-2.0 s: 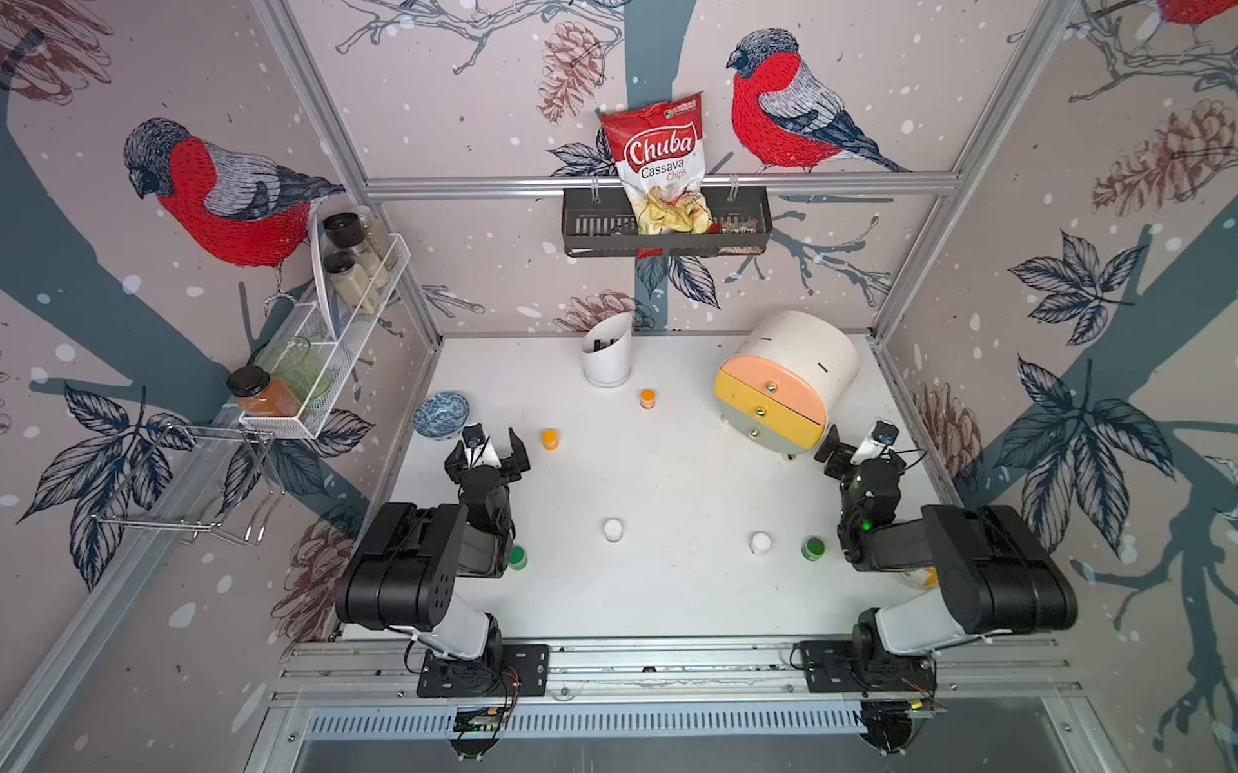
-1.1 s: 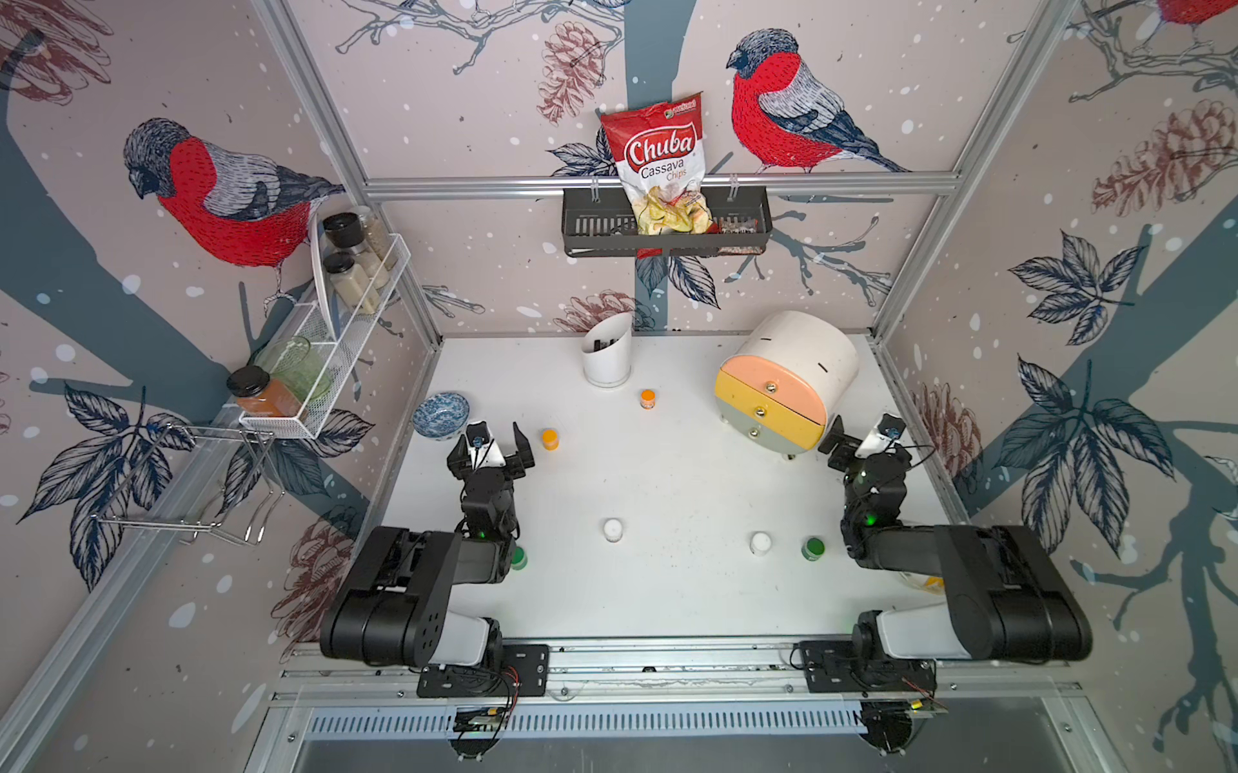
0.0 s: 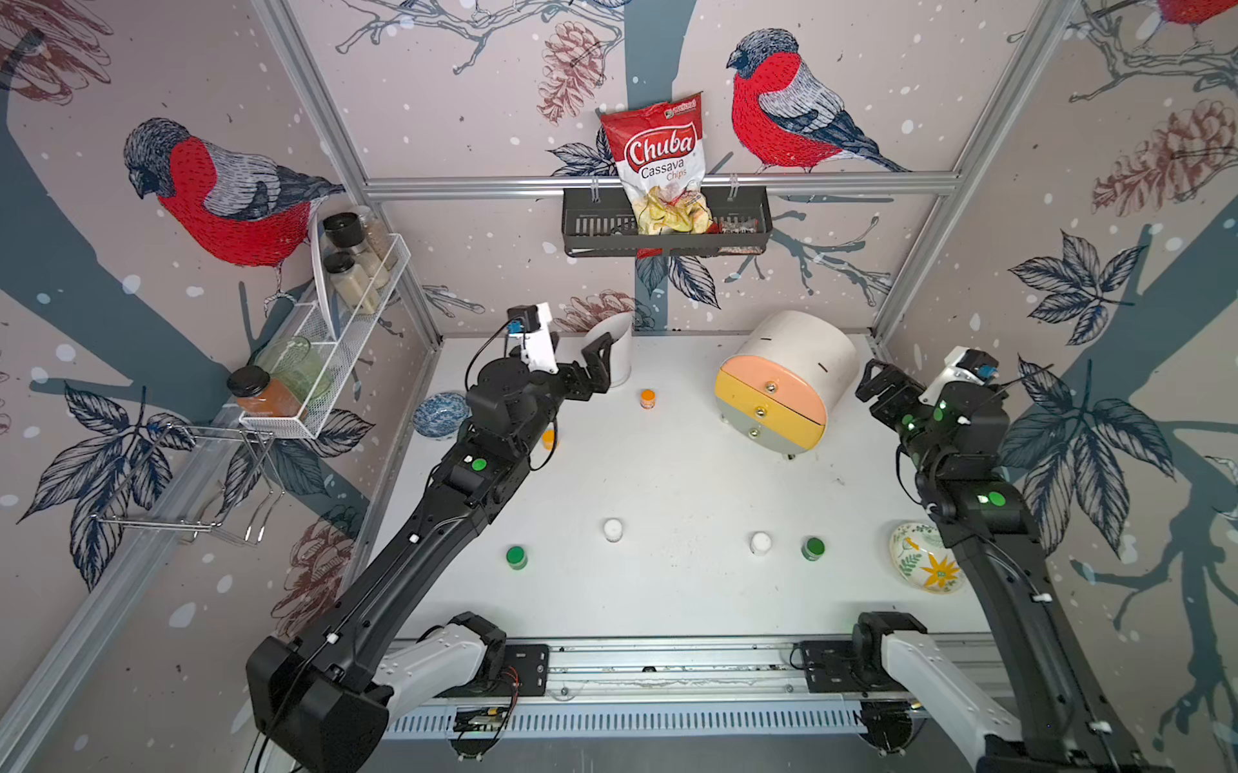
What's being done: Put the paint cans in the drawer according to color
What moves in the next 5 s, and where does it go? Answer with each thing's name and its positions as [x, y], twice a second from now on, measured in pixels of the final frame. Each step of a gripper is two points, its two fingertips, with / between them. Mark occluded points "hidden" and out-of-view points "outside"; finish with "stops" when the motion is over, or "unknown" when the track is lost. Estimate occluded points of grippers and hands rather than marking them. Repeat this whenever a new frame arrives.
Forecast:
cream rounded drawer cabinet: [785, 383] [785, 383] [789, 383] [790, 380] [787, 376] [784, 372] [772, 363] stops
orange drawer: [778, 381] [778, 381] [781, 382] [782, 380] [779, 376] [776, 372] [762, 361] stops
robot's left gripper: [560, 335]/[611, 337] [706, 371]/[745, 394] [756, 389]/[779, 401] [762, 386]/[780, 394] [766, 383]/[783, 390] [758, 382]/[776, 389] [707, 340]/[736, 349] [730, 357]/[748, 365] stops
robot's right gripper: [871, 362]/[912, 392] [830, 375]/[862, 399] [834, 386]/[863, 412] [830, 393]/[857, 419] [826, 382]/[852, 409] [821, 370]/[848, 394] [806, 359]/[835, 382] [799, 360]/[831, 382] [806, 356]/[840, 379] stops

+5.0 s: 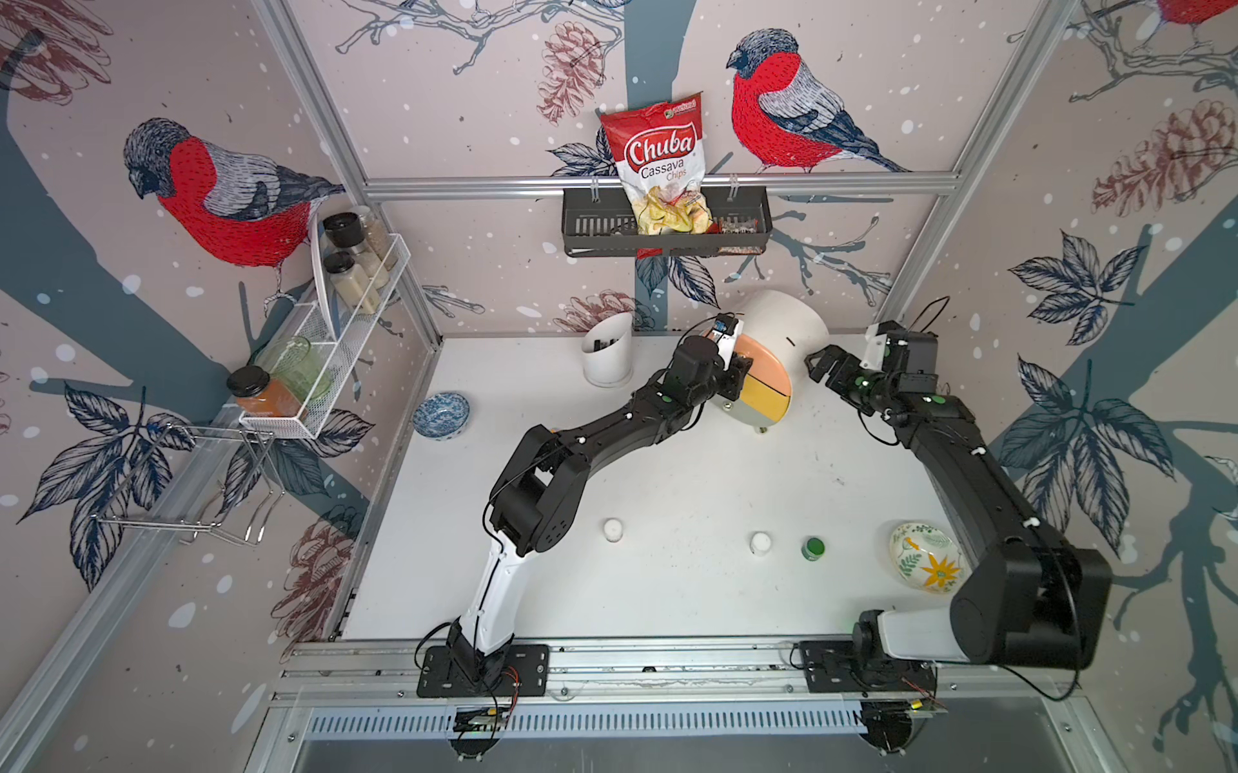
orange drawer: [758, 358] [755, 364] [751, 375] [746, 381] [743, 385] stops
robot's left gripper: [737, 355]/[752, 361] [739, 361]/[748, 365] [740, 378]/[750, 381] [729, 394]/[739, 397] [726, 398]/[735, 401] [722, 402]/[731, 405] [718, 406]/[727, 409] [709, 405]/[733, 412] [692, 396]/[723, 406] [646, 411]/[681, 422] [634, 432]/[669, 443]
robot's right gripper: [807, 359]/[842, 382] [807, 361]/[842, 385] [809, 363]/[844, 387] [812, 366]/[848, 391] [816, 372]/[853, 397] [819, 374]/[856, 399] [819, 378]/[856, 403] [818, 381]/[857, 406] [787, 436]/[830, 455] [741, 502]/[785, 512] [745, 533]/[783, 541]

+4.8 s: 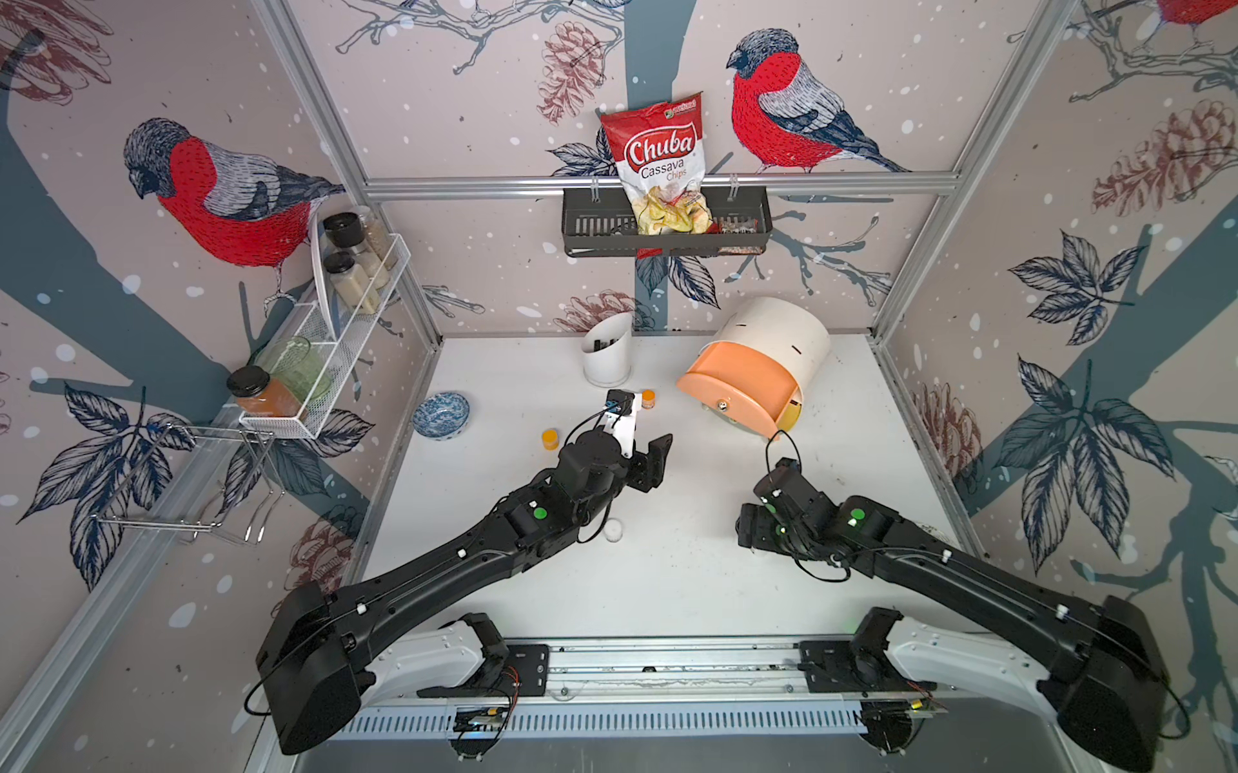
robot's right gripper: [737, 526]/[781, 534] [745, 540]/[777, 546] [748, 542]/[773, 547] [751, 538]/[766, 540] [749, 522]/[764, 524] [762, 468]/[778, 472] [791, 399]/[808, 403] [771, 379]/[787, 383] [760, 384]/[776, 387] stops

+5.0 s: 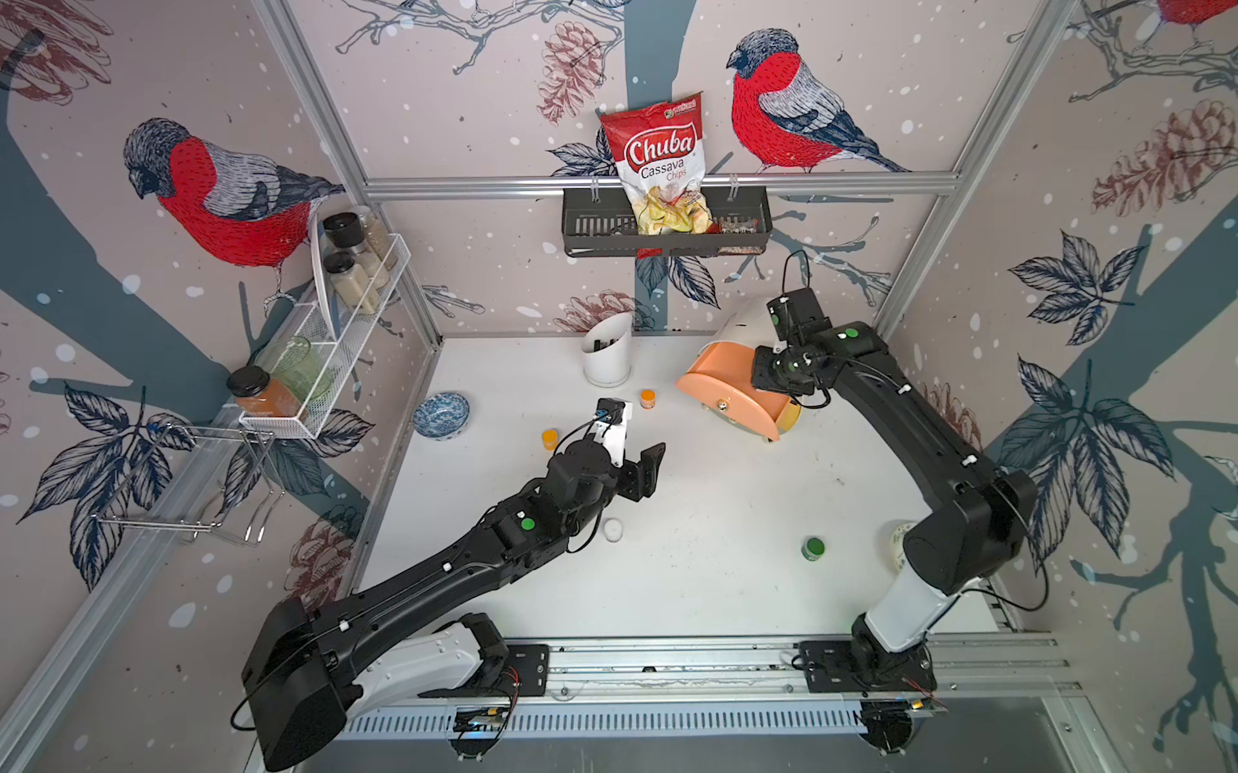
robot's left gripper: [626, 434]/[663, 446] [625, 433]/[662, 445] [625, 432]/[662, 445] [618, 437]/[657, 450] [608, 500]/[639, 506] [601, 532]/[624, 536] [627, 527]/[646, 530] [676, 508]/[699, 513] [606, 494]/[636, 497] [576, 483]/[609, 482] [577, 484]/[610, 484]
robot's right gripper: [754, 377]/[772, 380] [757, 377]/[774, 381] [751, 386]/[782, 391] [760, 358]/[803, 366] [763, 379]/[806, 386] [764, 382]/[806, 391] [743, 412]/[783, 418] [735, 467]/[775, 470] [685, 493]/[723, 491] [665, 499]/[703, 498] [673, 499]/[701, 499]

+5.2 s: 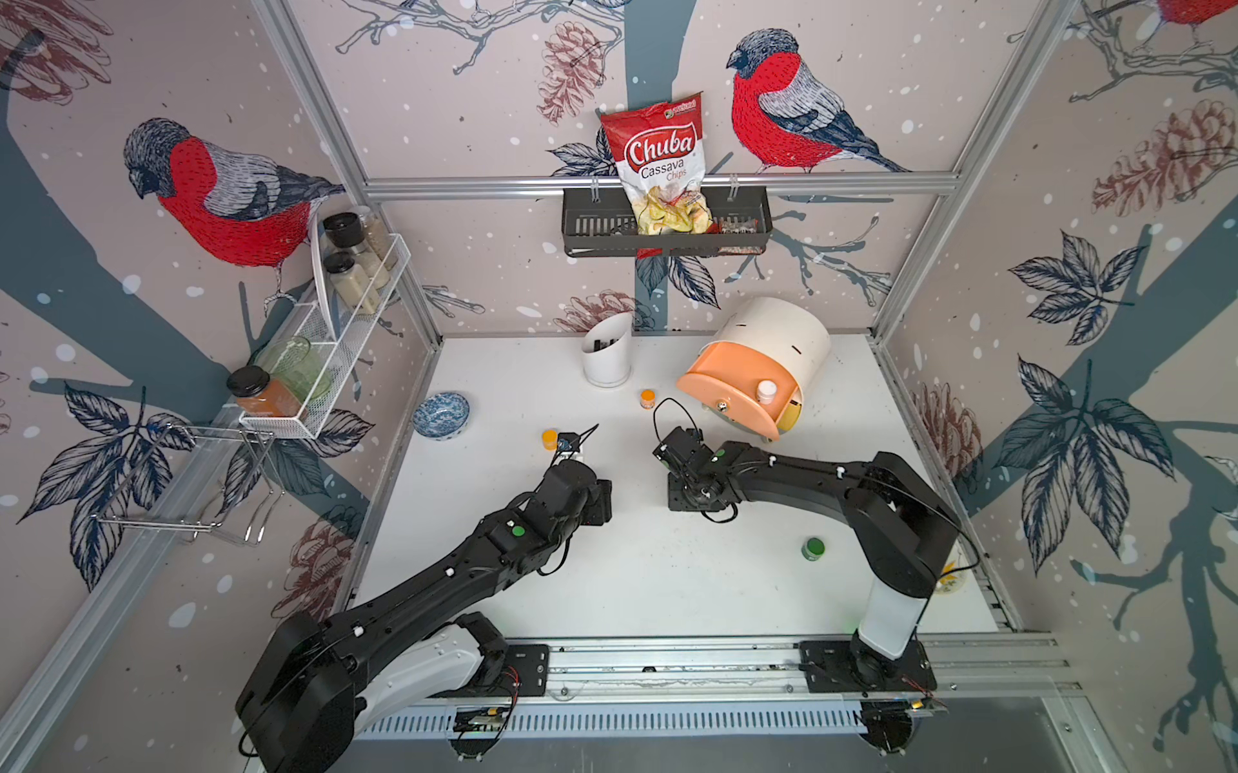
robot's left gripper: [576, 484]/[609, 484] [576, 484]/[609, 484] [576, 484]/[607, 485] [576, 485]/[608, 486] [577, 485]/[608, 487] [579, 486]/[611, 487] [579, 487]/[610, 488] [578, 487]/[610, 488] [589, 482]/[620, 485] [679, 432]/[698, 439] [718, 410]/[731, 416]
robot's right gripper: [674, 497]/[696, 497] [669, 493]/[682, 493] [670, 419]/[686, 419] [732, 352]/[748, 354] [730, 355]/[746, 356] [726, 361]/[741, 362] [723, 367]/[738, 367] [718, 362]/[741, 362] [735, 331]/[762, 334] [807, 374]/[836, 382] [846, 408]/[872, 421]

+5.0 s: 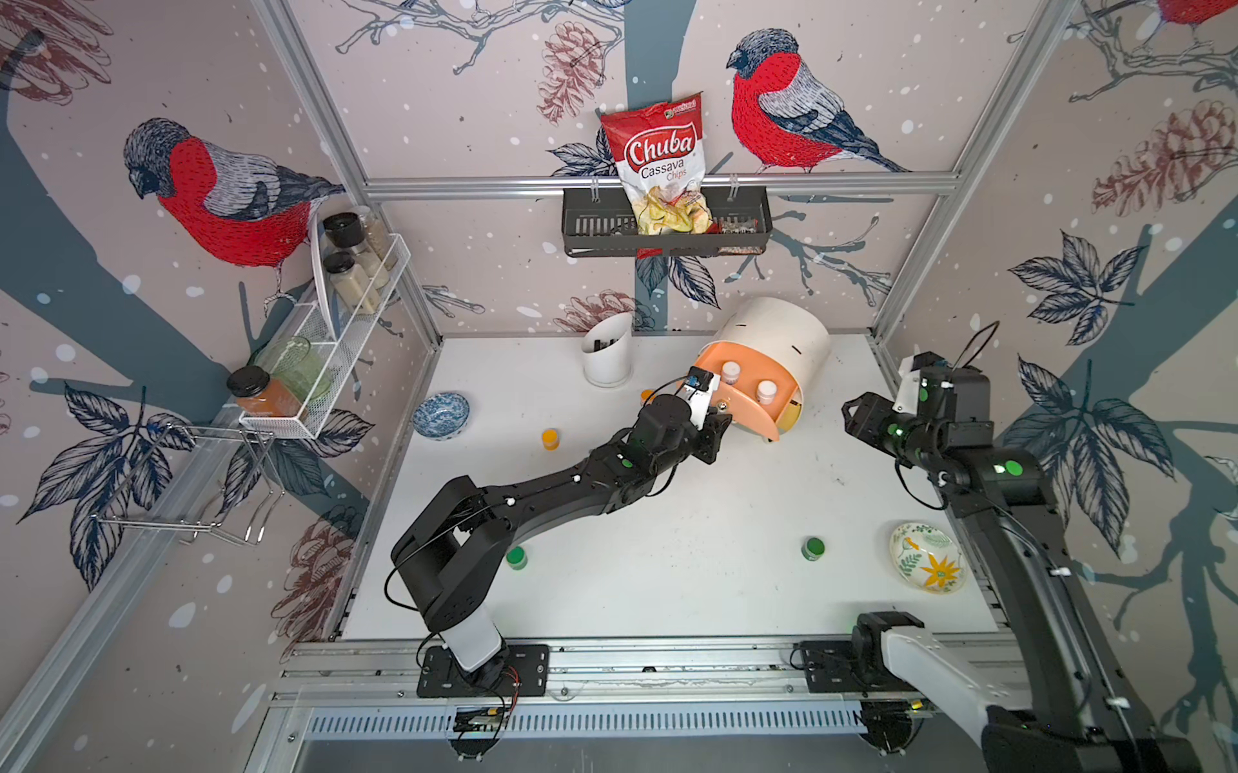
orange drawer: [737, 388] [741, 386] [744, 383] [746, 381] [752, 376] [756, 371] [760, 367] stops
white paint can: [766, 390] [770, 388] [773, 383] [775, 381] [779, 374] [783, 369] hidden hidden hidden hidden hidden
robot's left gripper: [717, 411]/[730, 417] [718, 405]/[733, 411] [729, 397]/[739, 401] [732, 393]/[742, 397] [736, 386]/[746, 390] [740, 377]/[750, 381] [745, 372]/[755, 377] [747, 368]/[758, 373] [742, 366]/[760, 373] [725, 365]/[750, 375] [709, 389]/[736, 401]
robot's right gripper: [845, 406]/[871, 419] [847, 413]/[872, 427] [845, 412]/[870, 426] [833, 365]/[855, 378] [803, 338]/[823, 351] [791, 343]/[812, 354] [788, 346]/[810, 358] [786, 346]/[808, 356] [785, 345]/[807, 355] [802, 345]/[827, 357] [800, 396]/[826, 408]

